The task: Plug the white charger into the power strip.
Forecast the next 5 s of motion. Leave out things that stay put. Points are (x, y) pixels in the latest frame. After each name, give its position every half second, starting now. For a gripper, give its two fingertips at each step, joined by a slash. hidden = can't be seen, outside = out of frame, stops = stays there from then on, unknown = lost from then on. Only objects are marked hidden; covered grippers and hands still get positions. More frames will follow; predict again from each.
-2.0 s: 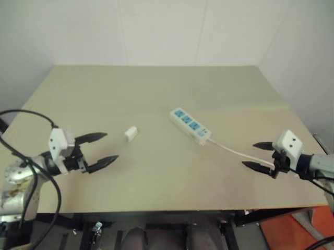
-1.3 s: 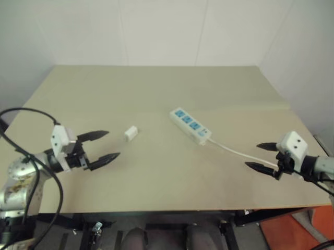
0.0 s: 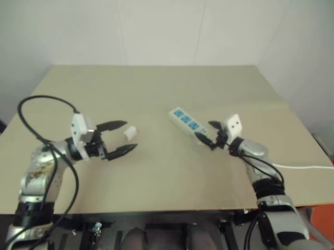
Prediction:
white charger: (131, 133) (131, 133) (130, 134) (129, 134) (128, 134) (127, 134) (126, 134) (126, 134) (126, 134) (126, 134) (133, 115)
white power strip with blue sockets: (190, 126) (190, 126) (189, 127) (187, 129) (182, 138) (176, 148) (171, 157) (169, 158) (168, 156) (168, 156) (170, 158)
left gripper: (127, 122)/(138, 144) (127, 126)/(138, 147) (129, 126)/(140, 147) (131, 127)/(142, 148) (131, 125)/(142, 146) (120, 119)/(139, 134) (110, 112)/(135, 123) (112, 115)/(137, 125) (115, 123)/(139, 133) (118, 127)/(135, 135) (132, 110)/(140, 115)
right gripper: (208, 122)/(195, 132) (207, 129)/(192, 140) (205, 130)/(191, 140) (203, 131)/(190, 141) (199, 137)/(189, 150) (194, 143)/(187, 159) (190, 150)/(186, 168) (188, 150)/(183, 168) (187, 150)/(182, 167) (188, 150)/(182, 167) (189, 151)/(184, 169)

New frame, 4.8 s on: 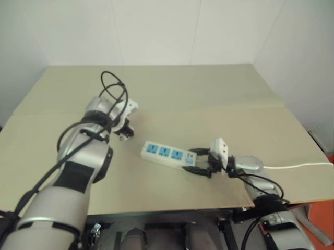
white charger: (126, 134) (144, 86) (143, 103) (157, 126) (170, 141) (173, 150) (172, 155) (171, 161) stops
white power strip with blue sockets: (169, 156) (172, 161) (168, 170) (163, 172) (159, 172) stops
left gripper: (122, 130)/(131, 136) (147, 80)/(153, 84) (145, 96)/(152, 101) (159, 119)/(165, 125) (173, 134)/(178, 142) (176, 143)/(181, 151) (175, 149)/(180, 157) (174, 155)/(178, 164) stops
right gripper: (188, 150)/(182, 167) (191, 154)/(187, 172) (186, 158)/(185, 178) (181, 160)/(181, 180) (177, 159)/(177, 180) stops

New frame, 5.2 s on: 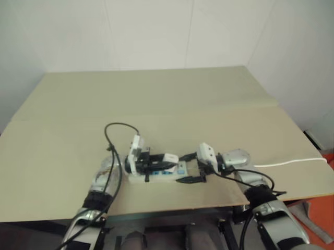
white charger: (170, 163) (171, 166) (171, 166) (170, 167) (164, 165) (156, 162) (148, 158) (152, 160) (161, 165) (163, 165) (164, 167)
left gripper: (173, 157)/(178, 165) (175, 161)/(178, 169) (175, 161)/(178, 169) (173, 162)/(177, 170) (168, 160)/(171, 168) (159, 156)/(163, 164) (150, 152)/(155, 159) (152, 154)/(158, 161) (164, 159)/(168, 168) (167, 159)/(170, 168) (168, 162)/(170, 172)

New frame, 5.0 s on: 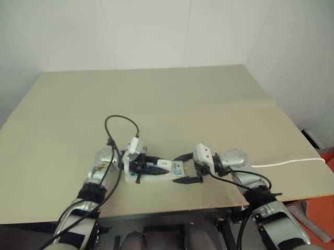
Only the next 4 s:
left gripper: (168, 162)/(170, 172) (169, 162)/(171, 172) (169, 162)/(172, 172) (167, 163)/(170, 173) (167, 164)/(170, 173) (164, 157)/(165, 179) (146, 151)/(147, 174) (124, 145)/(127, 167) (113, 146)/(116, 169)
right gripper: (173, 160)/(172, 181) (174, 160)/(173, 181) (174, 161)/(173, 181) (172, 161)/(171, 181) (172, 161)/(171, 181) (173, 161)/(172, 181) (182, 158)/(182, 179) (194, 153)/(195, 176) (207, 149)/(209, 173)

